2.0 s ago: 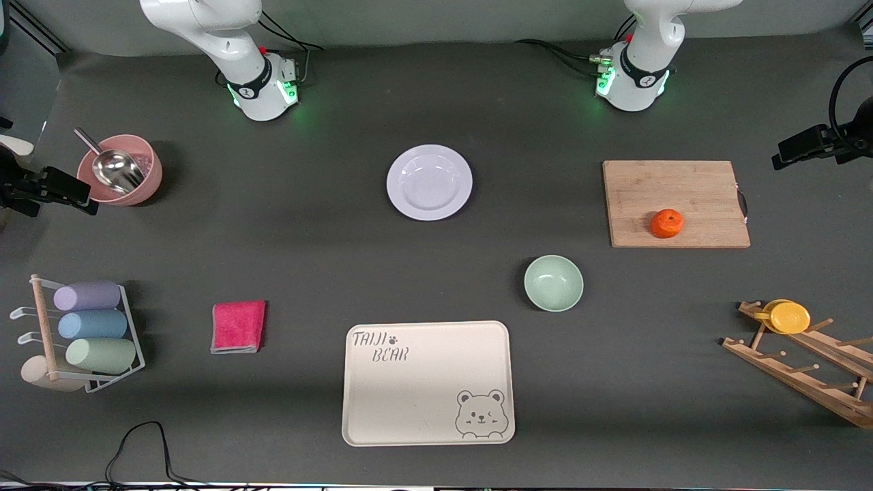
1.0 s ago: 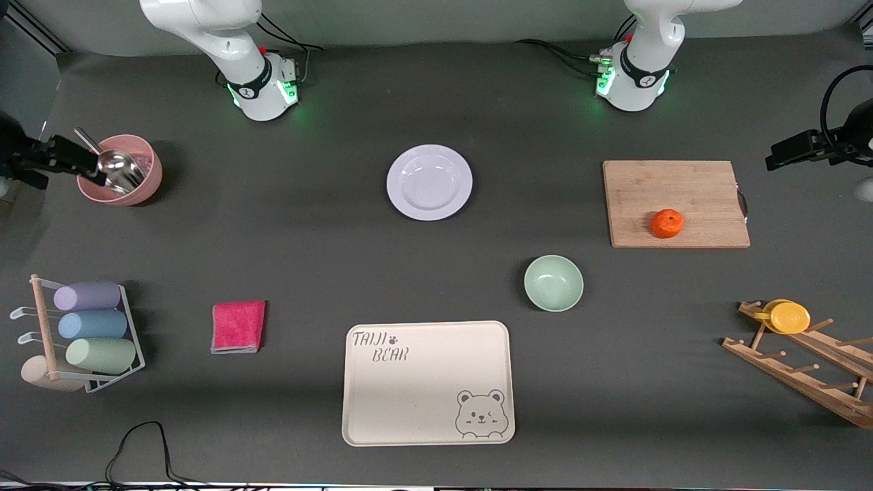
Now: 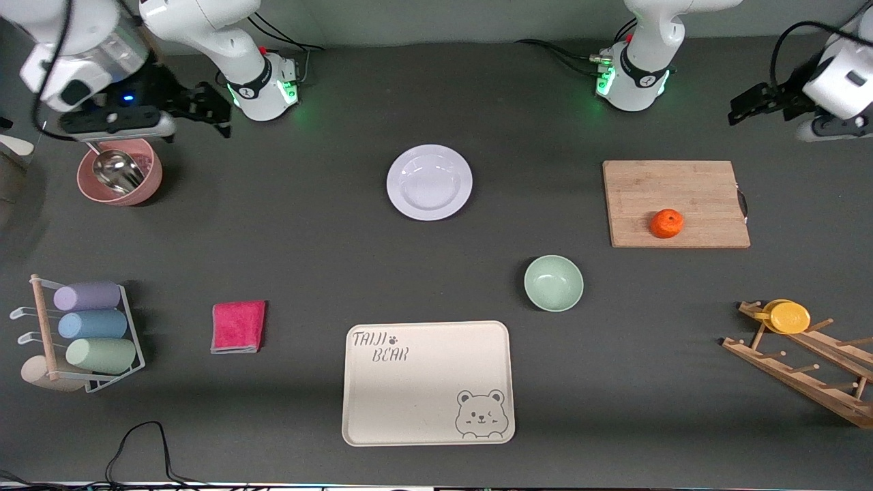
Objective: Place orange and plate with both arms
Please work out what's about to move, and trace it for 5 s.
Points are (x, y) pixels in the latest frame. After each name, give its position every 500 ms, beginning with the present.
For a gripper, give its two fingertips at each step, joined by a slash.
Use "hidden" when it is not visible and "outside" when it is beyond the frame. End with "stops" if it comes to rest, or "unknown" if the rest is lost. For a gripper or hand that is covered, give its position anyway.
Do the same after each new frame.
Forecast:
orange: (667, 224) (667, 224) (667, 224) (667, 224) (667, 224) (667, 224) (669, 222) (679, 215) (726, 181) (747, 149) (673, 152)
robot's left gripper: (734, 119)/(785, 115) (689, 170)/(732, 166) (671, 206)/(710, 202) (657, 217)/(693, 213) (653, 222)/(688, 218) (653, 226)/(686, 222) (657, 227)/(682, 224) (667, 220)/(693, 217) (713, 184)/(746, 180) (745, 149)/(782, 146) (684, 149)/(720, 144)
robot's right gripper: (173, 138)/(225, 134) (219, 134)/(269, 129) (260, 153)/(298, 142) (299, 169)/(320, 151) (333, 178)/(343, 158) (346, 190)/(353, 171) (351, 195)/(358, 180) (362, 188)/(369, 174) (369, 185)/(373, 177) stops

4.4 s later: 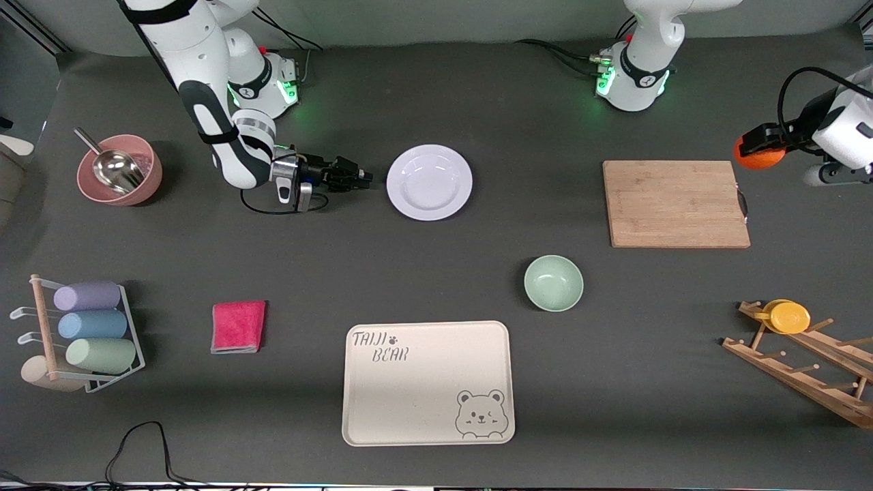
orange: (758, 149) (684, 152) (609, 155) hidden hidden hidden hidden hidden (434, 185) stops
robot's left gripper: (743, 152)/(780, 149) (698, 149)/(735, 145) (604, 157)/(639, 150) (496, 164)/(527, 156) (447, 179)/(474, 172) (431, 186)/(455, 180) (423, 181)/(447, 174) (421, 186)/(454, 176) (449, 207)/(484, 197) (521, 225)/(563, 217) (611, 228)/(658, 222)

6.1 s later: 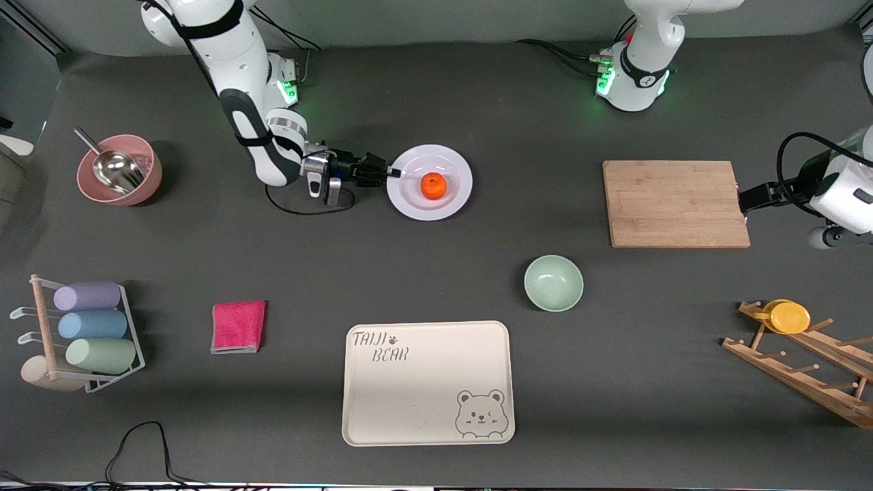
orange: (434, 185) (437, 180) (438, 180) (434, 185) (428, 188) (422, 224) (425, 298) (427, 347) (428, 375) stops
pale lavender plate: (430, 181) (431, 181) (430, 183) (426, 188) (420, 191) (412, 228) (415, 302) (417, 351) (419, 378) stops
robot's left gripper: (744, 207)/(798, 199) (759, 180)/(815, 171) (750, 173)/(806, 165) (752, 174)/(807, 165) (755, 175)/(810, 166) (758, 184)/(813, 173) stops
robot's right gripper: (398, 180)/(401, 174) (402, 176)/(402, 175) (401, 178)/(402, 177) (401, 173)/(401, 172) (398, 164)/(398, 163) (378, 217)/(378, 216) (383, 290)/(383, 289) (380, 349)/(381, 349) (385, 364)/(385, 364) stops

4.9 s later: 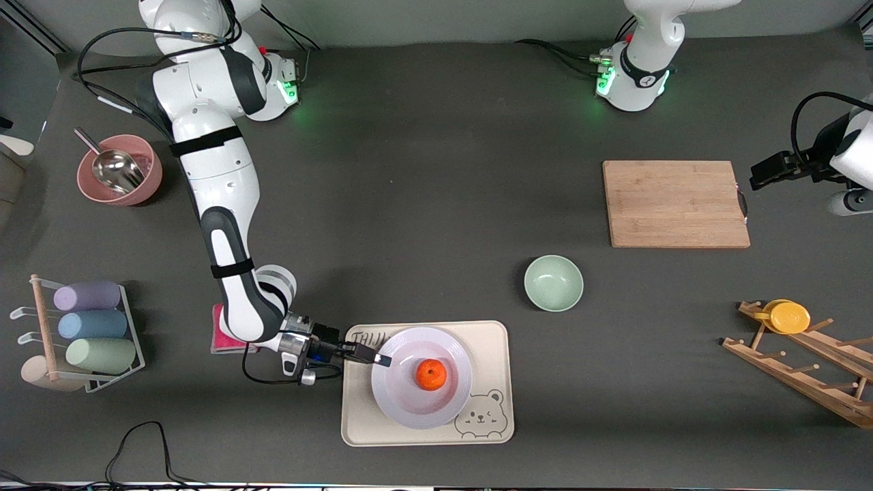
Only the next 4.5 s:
robot's left gripper: (755, 185)/(812, 177) (760, 187)/(817, 179) (766, 187)/(823, 178) (766, 187)/(823, 179) (767, 187)/(823, 179) (767, 187)/(824, 178) (769, 187)/(826, 178) (775, 187)/(832, 178) (782, 187)/(838, 177) (796, 186)/(851, 175)
robot's right gripper: (390, 363)/(391, 363) (391, 362)/(394, 361) (395, 368)/(399, 367) (378, 367)/(384, 366) (344, 360)/(352, 358) (264, 328)/(287, 320) (152, 276)/(192, 269) (49, 213)/(100, 209) (37, 208)/(91, 206) (38, 209)/(92, 206)

